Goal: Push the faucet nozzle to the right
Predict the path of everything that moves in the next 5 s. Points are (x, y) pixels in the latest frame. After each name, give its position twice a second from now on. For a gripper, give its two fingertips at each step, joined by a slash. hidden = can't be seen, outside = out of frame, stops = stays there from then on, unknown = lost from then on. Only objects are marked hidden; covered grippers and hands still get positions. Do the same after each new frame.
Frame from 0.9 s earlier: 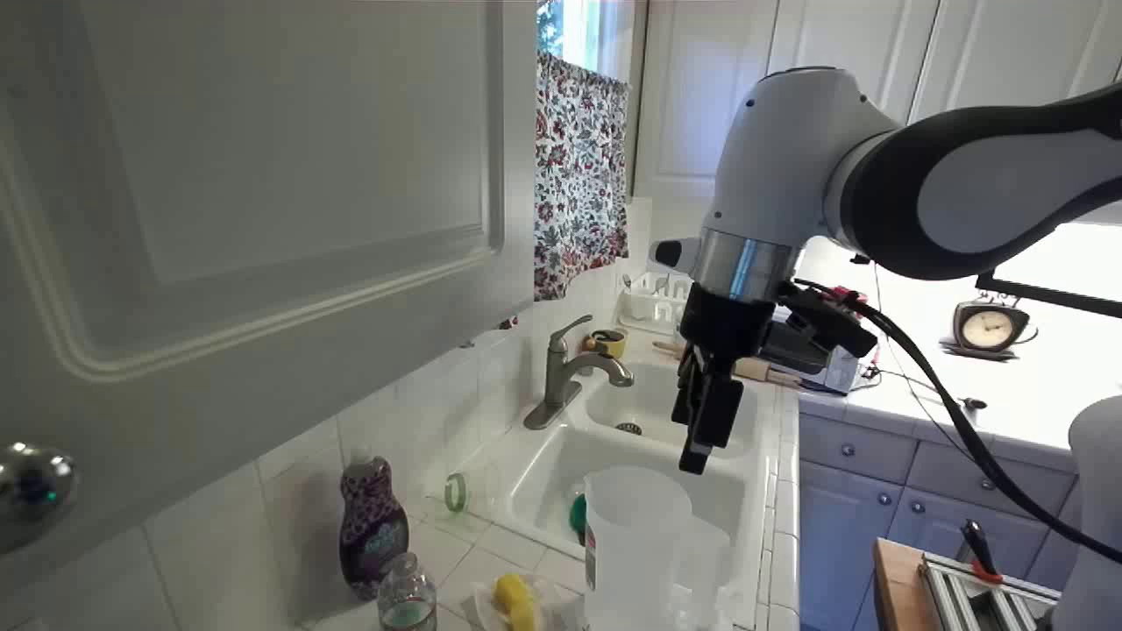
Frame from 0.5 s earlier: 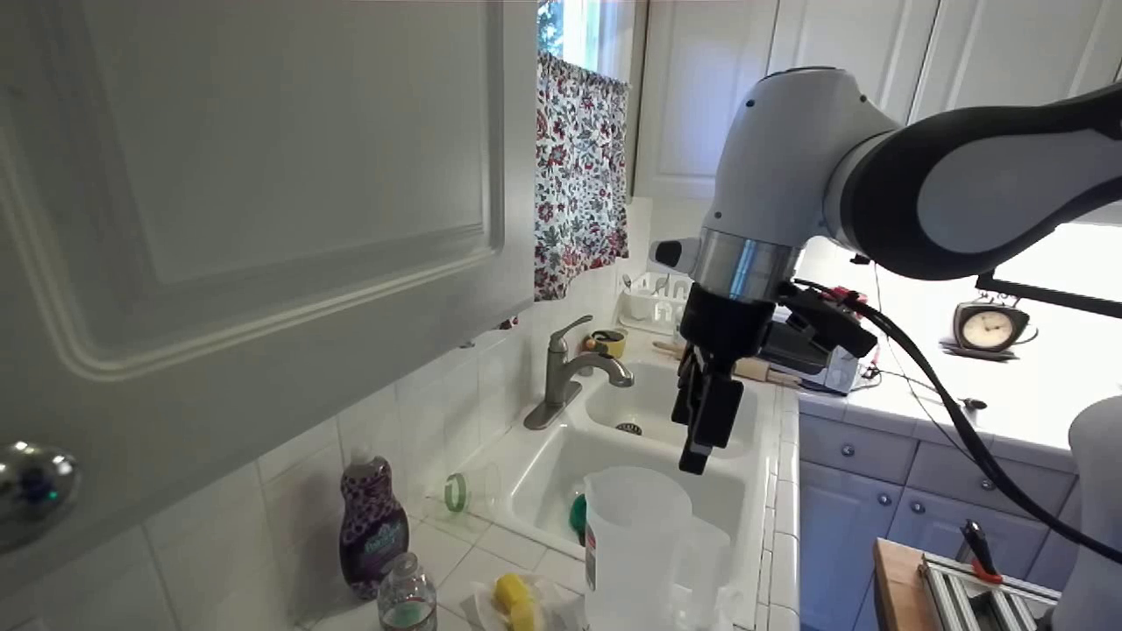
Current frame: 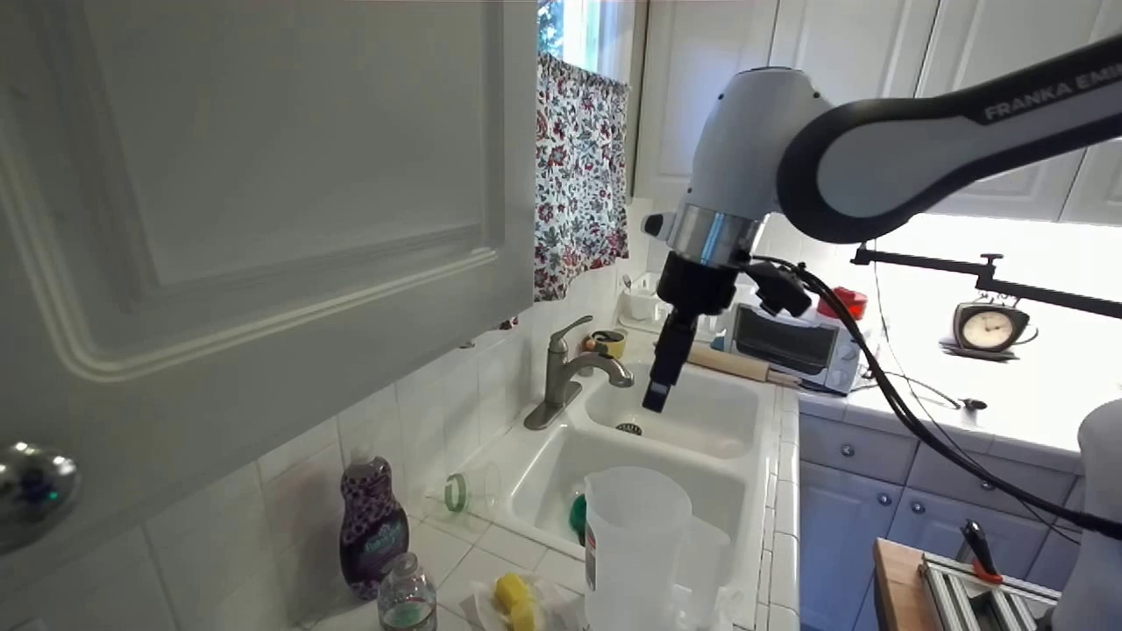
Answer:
gripper: (660, 376)/(650, 404) (642, 334)/(617, 348) (644, 339)/(616, 351) (649, 338)/(622, 352) (646, 339)/(620, 354) (641, 338)/(614, 351) (636, 358)/(609, 369) (639, 366)/(614, 377) (652, 350)/(629, 365) (651, 343)/(632, 359) (650, 337)/(631, 352)

